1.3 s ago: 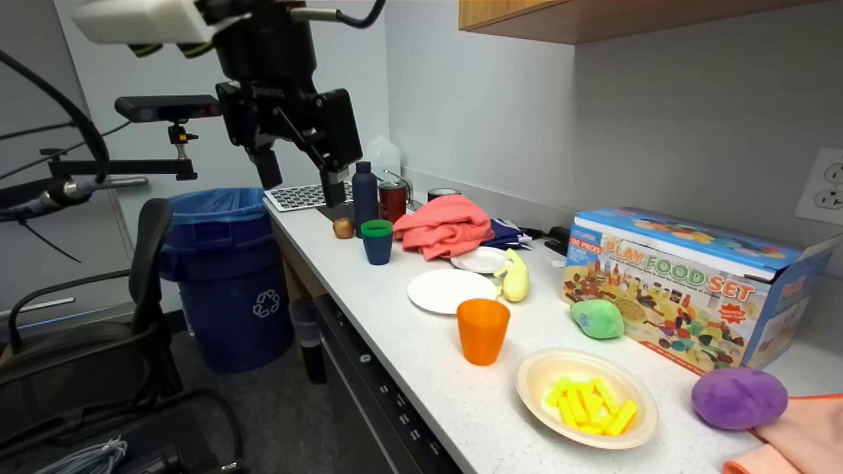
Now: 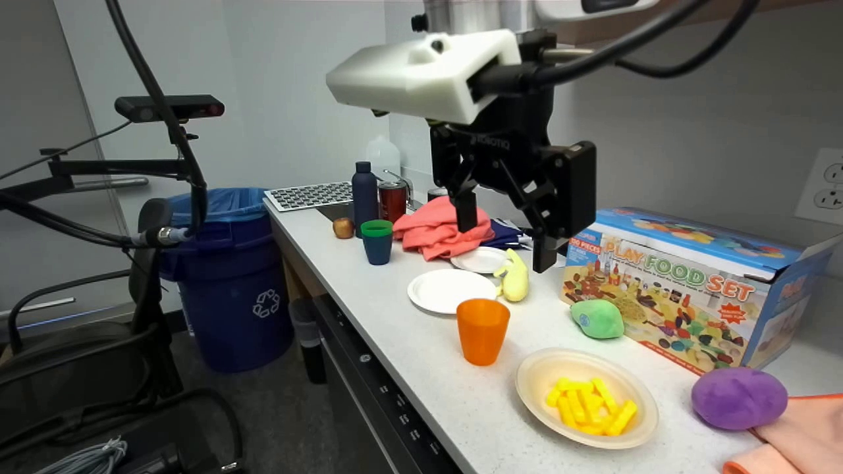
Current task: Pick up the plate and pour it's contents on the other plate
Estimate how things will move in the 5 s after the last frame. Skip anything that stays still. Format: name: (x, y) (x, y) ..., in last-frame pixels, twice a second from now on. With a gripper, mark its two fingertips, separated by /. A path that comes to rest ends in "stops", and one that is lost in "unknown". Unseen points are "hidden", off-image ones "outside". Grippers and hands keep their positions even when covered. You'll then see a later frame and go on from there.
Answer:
black robot gripper: (468, 229)/(541, 270) (468, 229)/(541, 270) (472, 248)/(536, 295) (507, 303)/(568, 357) (552, 352)/(622, 410) (582, 365)/(670, 427) (600, 381)/(688, 450) (608, 391)/(695, 463) (606, 396)/(686, 467) (610, 418)/(668, 473) (630, 422)/(659, 453)

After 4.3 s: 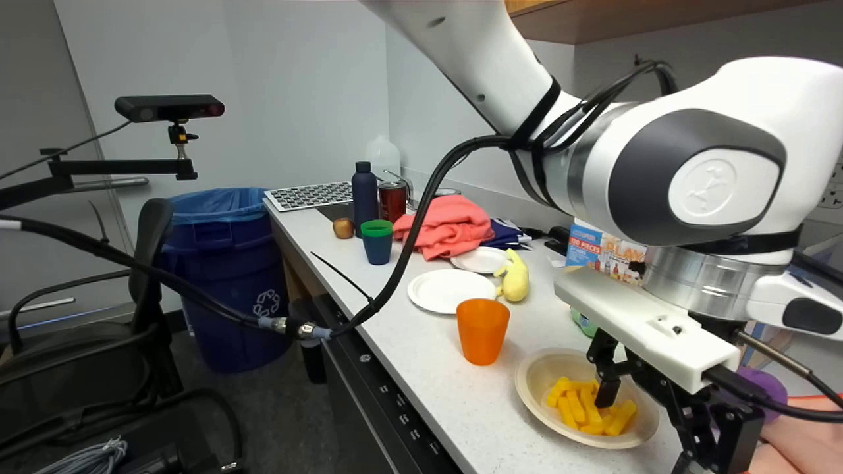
beige paper bowl: (586, 398) (596, 400) (606, 393) (605, 381) (587, 363) (582, 331) (568, 295) (533, 262) (504, 254) (500, 260) (489, 269)
yellow toy fries: (590, 406) (593, 404) (606, 396) (606, 384) (587, 365) (583, 333) (571, 297) (537, 264) (510, 255) (505, 260) (495, 269)
black robot gripper: (603, 406)/(676, 473) (623, 426)/(660, 464) (644, 413)/(656, 432) (645, 395)/(648, 408) (626, 370)/(628, 383) (619, 340)/(621, 352) (608, 302)/(610, 312) (571, 265)/(574, 274) (540, 254)/(543, 262) (534, 258)/(538, 266) (523, 266)/(527, 273)

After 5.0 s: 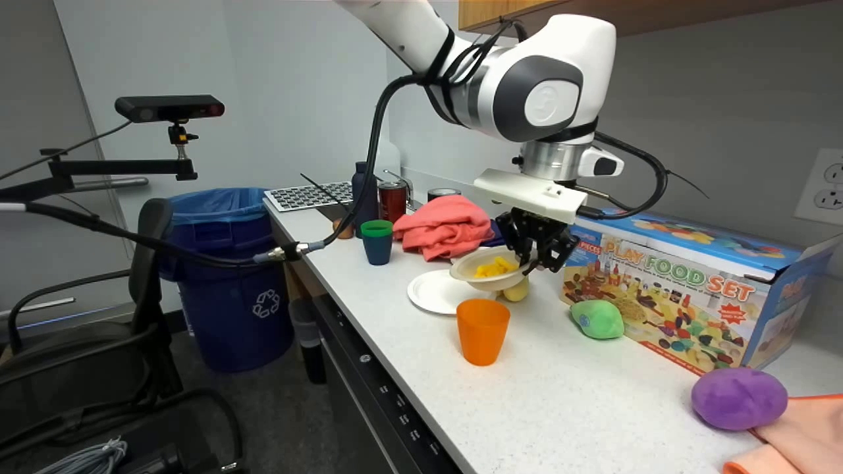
beige paper bowl: (489, 269) (489, 265) (491, 266) (498, 266) (511, 273) (515, 280) (499, 281) (485, 283) stops
yellow toy fries: (495, 269) (495, 265) (497, 266) (503, 266) (513, 274) (514, 281) (498, 283) (483, 284) stops
black robot gripper: (523, 266)/(527, 273) (520, 261)/(526, 267) (520, 263)/(526, 270) (526, 263)/(531, 269) (538, 267)/(544, 274) (542, 270)/(549, 278) (528, 273)/(533, 280) (514, 275)/(519, 282) stops

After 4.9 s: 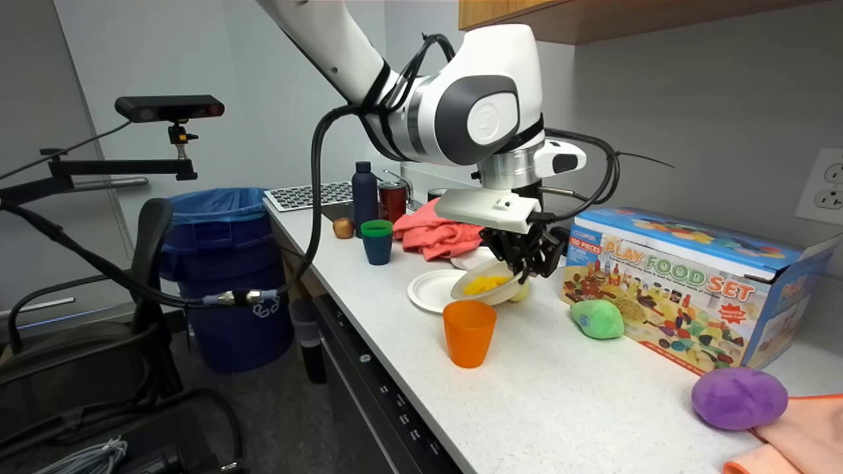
beige paper bowl: (487, 282) (487, 282) (485, 280) (481, 277) (484, 265) (494, 259) (499, 255) (503, 251) (506, 248) (505, 241) (502, 241)
yellow toy fries: (485, 284) (485, 284) (483, 281) (480, 276) (482, 266) (492, 261) (489, 266) (483, 272) (477, 278) (468, 284) (464, 289)
black robot gripper: (516, 275)/(522, 282) (516, 275)/(522, 282) (513, 273)/(518, 279) (508, 269)/(513, 276) (509, 254)/(515, 260) (517, 245)/(523, 251) (519, 239)/(525, 244) (519, 233)/(525, 237) (519, 226)/(526, 230) (517, 217)/(523, 219) (513, 216)/(520, 218)

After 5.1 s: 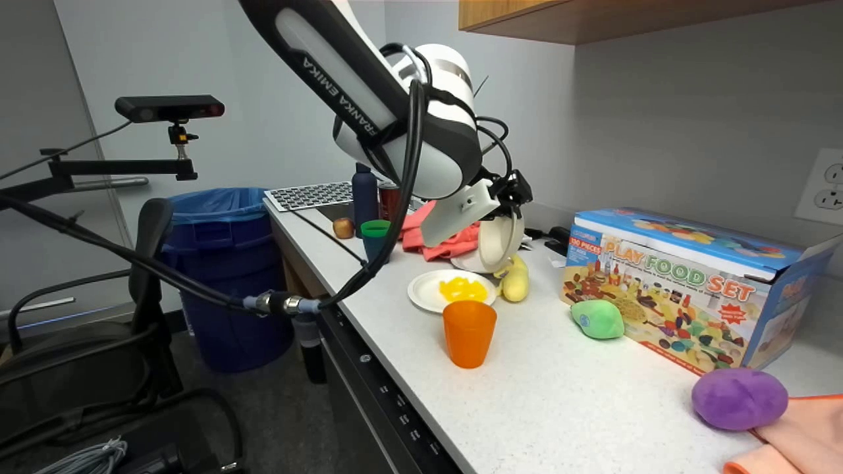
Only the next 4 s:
beige paper bowl: (501, 241) (498, 253) (495, 265) (498, 267) (525, 244) (553, 275) (567, 327) (567, 363) (564, 369)
black robot gripper: (512, 216)/(519, 219) (512, 236)/(518, 240) (511, 255)/(517, 261) (517, 264)/(523, 270) (551, 244)/(556, 250) (586, 272)/(589, 283) (603, 326)/(606, 339) (605, 366)/(608, 379) (583, 368)/(613, 394)

